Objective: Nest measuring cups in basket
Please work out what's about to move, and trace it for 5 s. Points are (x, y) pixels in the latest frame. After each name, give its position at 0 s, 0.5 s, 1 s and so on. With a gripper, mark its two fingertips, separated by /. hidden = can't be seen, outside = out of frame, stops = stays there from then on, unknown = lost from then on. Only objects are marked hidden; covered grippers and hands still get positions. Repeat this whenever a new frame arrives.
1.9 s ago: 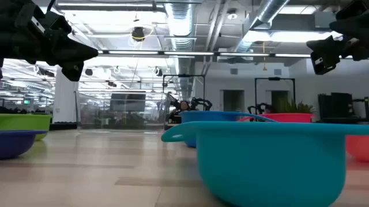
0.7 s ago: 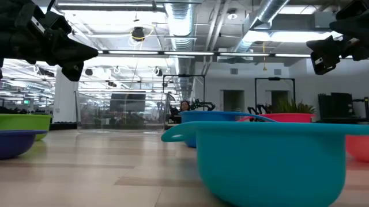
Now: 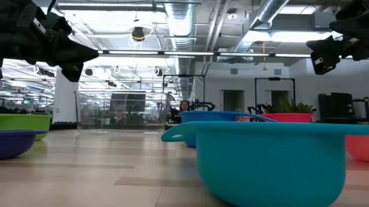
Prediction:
blue measuring cup: (212, 128) (212, 128) (212, 128) (212, 128) (212, 128) (212, 128) (212, 128) (212, 128) (212, 128) (225, 92) (257, 75)
robot's left gripper: (98, 55)/(98, 55) (103, 52)/(103, 52) (105, 53)/(105, 53) (105, 50)/(105, 50) (105, 50)/(105, 50) (105, 51)/(105, 51) (104, 58)/(104, 58) (104, 64)/(104, 64) stops
robot's right gripper: (330, 28)/(307, 46) (330, 28)/(306, 46) (301, 6)/(291, 29) (287, 41)/(287, 61) outside (247, 15)/(249, 26) (219, 65)/(217, 74) (204, 105)/(200, 109) (200, 134)/(198, 136) (216, 106)/(216, 106) (261, 83)/(261, 83)

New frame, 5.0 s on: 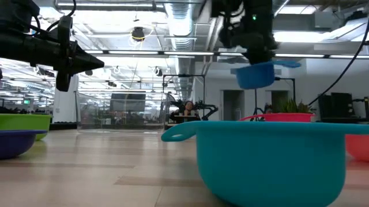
blue measuring cup: (257, 75) (270, 81) (274, 77) (272, 81) (274, 82) (282, 88) (287, 124) stops
robot's left gripper: (104, 66)/(104, 66) (104, 66)/(104, 66) (104, 66)/(104, 66) (104, 66)/(104, 66) (104, 66)/(104, 66) (104, 66)/(104, 66) (104, 66)/(104, 66) (104, 66)/(104, 66) (104, 66)/(104, 66) (103, 70)/(103, 70) (111, 22)/(111, 22)
robot's right gripper: (261, 83)/(261, 83) (291, 87)/(291, 86) (295, 82)/(296, 82) (285, 90)/(285, 90) (299, 88)/(301, 87) (304, 86)/(312, 85) (296, 102)/(316, 99) (254, 77)/(273, 80) (241, 53)/(251, 59) (251, 39)/(256, 39) (331, 24)/(333, 29)

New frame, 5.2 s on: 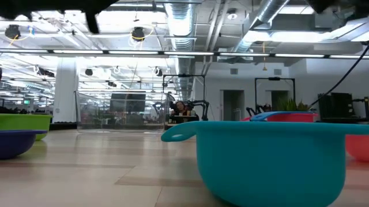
yellow measuring cup: hidden hidden hidden hidden hidden (346, 98) (276, 53) (277, 86) (289, 87) (285, 88) (278, 93)
robot's left gripper: outside outside outside outside outside (162, 16)/(162, 16) (125, 27)/(125, 27) (104, 39)/(104, 39) stops
robot's right gripper: outside outside outside outside outside (362, 94)/(362, 94) (279, 59)/(280, 59) (297, 90)/(297, 91) (308, 88)/(309, 88) (302, 88)/(309, 89) (291, 90)/(298, 91)

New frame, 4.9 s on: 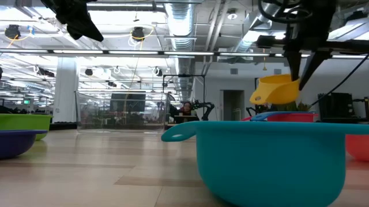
yellow measuring cup: (277, 89) (281, 109) (284, 121) stops
lime green measuring cup: (23, 126) (23, 126) (23, 126) (23, 126) (23, 126) (23, 126) (28, 127) (151, 129) (185, 130) stops
purple measuring cup: (10, 143) (10, 143) (10, 143) (10, 143) (10, 143) (10, 143) (10, 143) (10, 143) (10, 143) (35, 136) (146, 137)
robot's left gripper: (102, 41)/(102, 41) (102, 41)/(102, 41) (96, 46)/(96, 46) (67, 68)/(67, 68) (42, 96)/(43, 90) (1, 93)/outside outside (42, 101)/(42, 101) outside outside (55, 107)/(55, 107)
robot's right gripper: (293, 89)/(299, 90) (291, 91)/(309, 92) (231, 52)/(245, 64) (197, 5)/(203, 18) (221, 39)/(224, 46) (220, 46)/(225, 53) (220, 46)/(225, 53) (221, 42)/(225, 51) (232, 51)/(235, 58) (246, 64)/(248, 69) (247, 63)/(249, 69)

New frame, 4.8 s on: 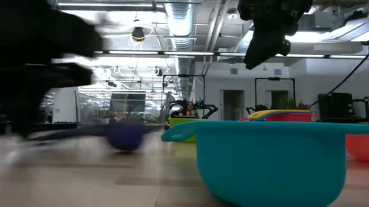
lime green measuring cup: (186, 130) (186, 130) (186, 130) (193, 130) (200, 130) stops
purple measuring cup: (116, 136) (191, 137) stops
robot's left gripper: (28, 140)/(28, 140) outside (125, 96)/(125, 96) (155, 123)/(155, 123) (197, 114)/(197, 114) (114, 96)/(114, 96) (88, 77)/(88, 77) (59, 86)/(59, 86) (42, 96)/(42, 96) (34, 94)/(34, 94) (31, 94)/(31, 94)
robot's right gripper: (244, 63)/(247, 68) (277, 71)/(277, 76) (318, 62)/(316, 69) (324, 63)/(322, 69) (326, 66)/(324, 71) (329, 72)/(327, 75) (312, 71)/(310, 74) (232, 54)/(230, 57) (215, 76)/(214, 76) (207, 106)/(202, 105) (200, 118)/(196, 117)

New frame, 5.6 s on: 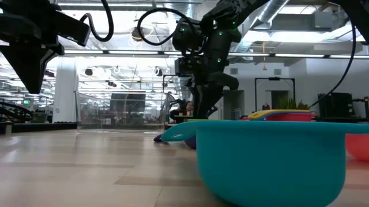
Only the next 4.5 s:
lime green measuring cup: (202, 130) (201, 130) (200, 130) (201, 128) (222, 112) (247, 92) (269, 89) (281, 102) (285, 106) (284, 117)
robot's left gripper: (34, 93)/(34, 93) (35, 93)/(35, 93) (36, 93)/(36, 93) (42, 93)/(42, 93) (46, 93)/(46, 93) (46, 93)/(46, 93) (50, 93)/(50, 93) (47, 93)/(47, 93) (43, 94)/(43, 94) (54, 93)/(54, 93)
robot's right gripper: (198, 120)/(194, 118) (196, 125)/(192, 123) (198, 125)/(195, 125) (201, 126)/(199, 126) (203, 113)/(203, 113) (241, 83)/(241, 83) (284, 82)/(285, 82) (293, 92)/(294, 92) (293, 86)/(297, 86) (298, 80)/(298, 81)

